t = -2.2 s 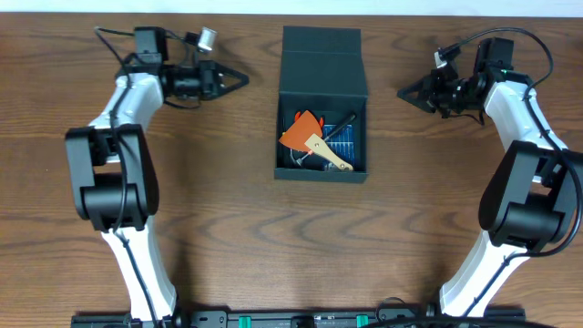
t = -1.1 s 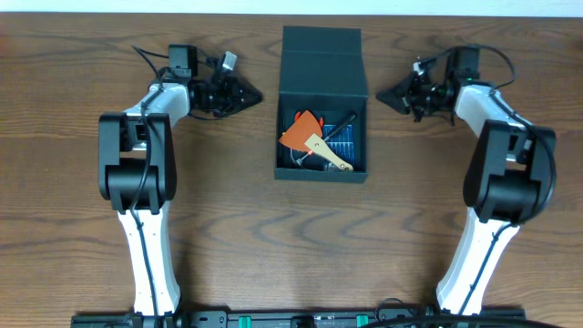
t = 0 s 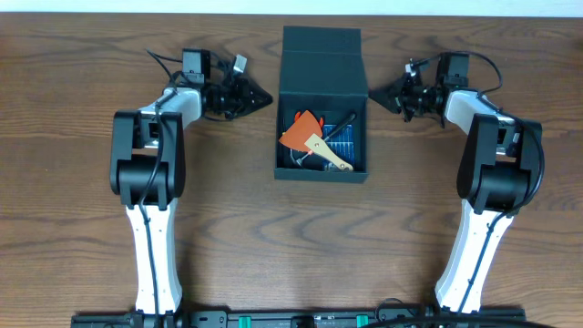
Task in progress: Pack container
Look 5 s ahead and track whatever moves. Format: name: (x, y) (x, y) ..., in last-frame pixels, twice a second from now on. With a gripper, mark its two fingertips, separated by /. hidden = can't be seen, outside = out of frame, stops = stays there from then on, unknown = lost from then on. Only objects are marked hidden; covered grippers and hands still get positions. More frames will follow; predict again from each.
dark green hinged box: (322, 106) (322, 106) (322, 99) (322, 93) (322, 87) (320, 84) (320, 83) (321, 82) (323, 108) (323, 134) (321, 135)
left gripper: (271, 98)/(271, 101) (277, 93)/(277, 96) (278, 82)/(278, 84) (280, 70)/(280, 73) (280, 67)/(280, 69) (279, 67)/(279, 70) (279, 68)/(279, 71) (279, 56)/(279, 60) (283, 63)/(283, 67) (284, 74)/(284, 77) (281, 84)/(282, 86)
right gripper: (369, 95)/(369, 92) (365, 90)/(365, 87) (360, 83)/(360, 81) (355, 77)/(355, 74) (354, 69)/(354, 67) (353, 64)/(353, 61) (353, 61)/(353, 58) (356, 60)/(356, 57) (355, 60)/(355, 57) (354, 54)/(354, 52) (361, 44)/(361, 41)

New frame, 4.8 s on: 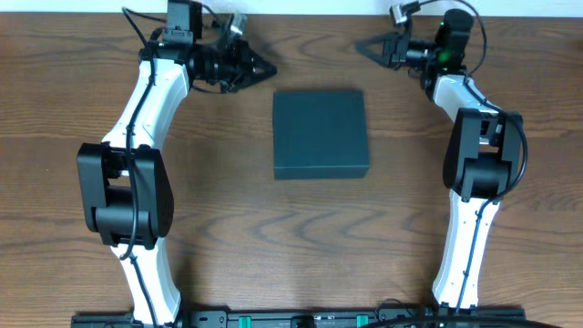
left gripper: (276, 68)/(276, 71) (288, 107)/(291, 108) (295, 131)/(298, 132) (294, 138)/(298, 138) (286, 130)/(290, 131) (277, 121)/(282, 123) (267, 114)/(276, 118) (257, 110)/(281, 118) (252, 108)/(285, 118) stops
right gripper: (355, 47)/(355, 45) (370, 38)/(370, 36) (377, 34)/(377, 31) (377, 34)/(377, 31) (403, 34)/(403, 31) (428, 34)/(428, 32) (451, 53)/(456, 52) (450, 75)/(482, 79) (441, 78)/(496, 86) (438, 75)/(495, 81) (453, 98)/(516, 103)

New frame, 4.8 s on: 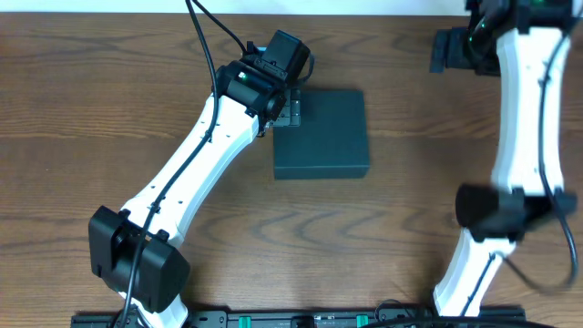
left gripper: (252, 108)/(286, 118) (252, 108)/(286, 118) (252, 108)/(286, 118) (252, 108)/(286, 118) (252, 108)/(286, 118) (252, 108)/(286, 118) (252, 108)/(286, 118) (252, 108)/(286, 118) (252, 108)/(286, 118) (252, 107)/(285, 117) (168, 96)/(203, 86)
right gripper: (435, 70)/(492, 73) (482, 139)/(553, 149) (476, 116)/(556, 115) (437, 148)/(505, 143) (421, 164)/(481, 160) (411, 174)/(467, 171) (406, 179)/(459, 176) (404, 182)/(455, 179) stops

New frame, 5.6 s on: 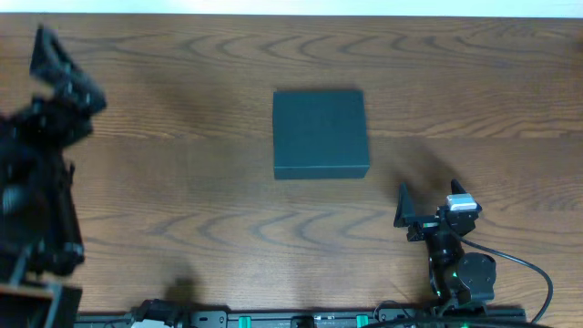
left gripper: (0, 77)/(41, 26) (34, 155)/(97, 117) (91, 186)/(136, 156) (110, 200)/(145, 169) (117, 204)/(150, 175) (119, 205)/(152, 177) (121, 201)/(160, 180) (126, 192)/(178, 184) (128, 187)/(185, 185) (125, 188)/(182, 182) (123, 190)/(179, 181)

